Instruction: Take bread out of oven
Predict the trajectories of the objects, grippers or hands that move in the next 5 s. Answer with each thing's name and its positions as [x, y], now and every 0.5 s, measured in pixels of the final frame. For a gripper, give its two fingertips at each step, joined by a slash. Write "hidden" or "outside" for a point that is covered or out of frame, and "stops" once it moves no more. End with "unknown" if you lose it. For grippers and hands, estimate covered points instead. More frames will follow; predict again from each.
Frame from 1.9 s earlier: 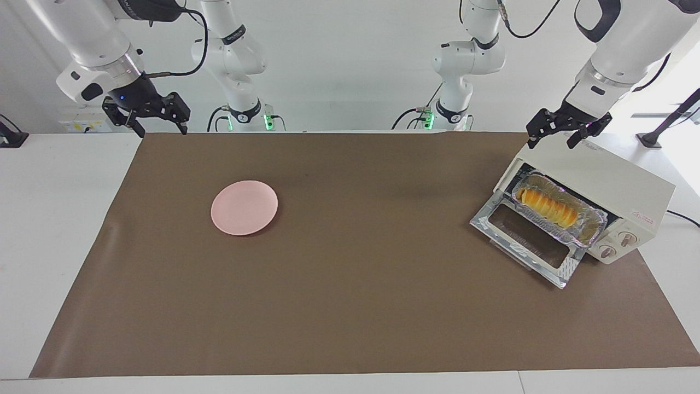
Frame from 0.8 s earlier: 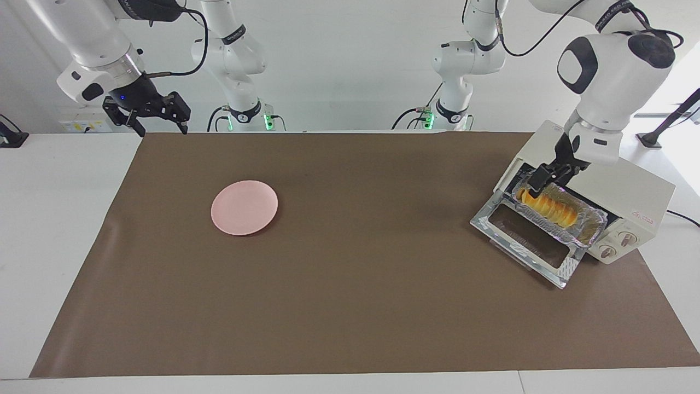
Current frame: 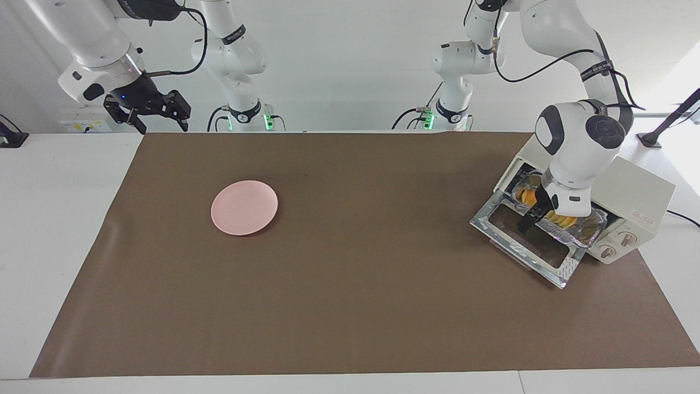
foil tray: [557, 208] [557, 211] [528, 225] [404, 232] [394, 237] [390, 239] [389, 239] [389, 239] [389, 239] [389, 239] [378, 241]
yellow bread loaf: [548, 207] [548, 209] [520, 222] [401, 232] [393, 236] [389, 237] [388, 236] [388, 236] [388, 236] [389, 236] [381, 240]
robot's left gripper: [524, 232]/[544, 213] [527, 228]/[534, 221] [486, 232]/[487, 232] [372, 228]/[373, 228] [363, 233]/[368, 232] [451, 232]/[482, 223] [541, 165]/[577, 159] [520, 141]/[556, 139] stops
robot's right gripper: [146, 131]/[185, 128] [146, 131]/[184, 128] [144, 130]/[183, 128] [144, 130]/[183, 128] [137, 131]/[176, 129] [137, 136]/[176, 134] [241, 173]/[278, 173] [324, 219]/[356, 224] [344, 238]/[375, 242] [355, 248]/[375, 250] [361, 252]/[362, 252]

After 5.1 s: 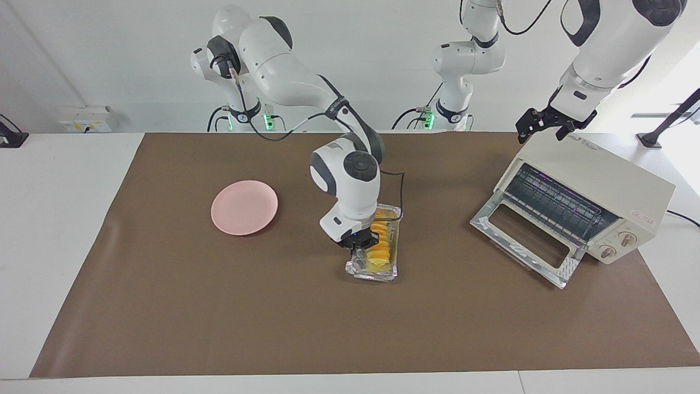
foil tray: [375, 242] [295, 261] [253, 282] [249, 287] [248, 288] [246, 287] [242, 287] stops
yellow bread loaf: [378, 241] [300, 260] [259, 281] [256, 285] [256, 285] [254, 284] [251, 280] [245, 228] [255, 205] stops
robot's right gripper: [355, 253]/[356, 253] [271, 273]/[272, 273] [225, 301]/[226, 301] [216, 292]/[236, 291] [229, 287]/[261, 284] [239, 294]/[260, 292] [240, 279]/[243, 279] [240, 232]/[243, 232] [252, 207]/[254, 207] [251, 208]/[255, 208] [193, 183]/[225, 182]

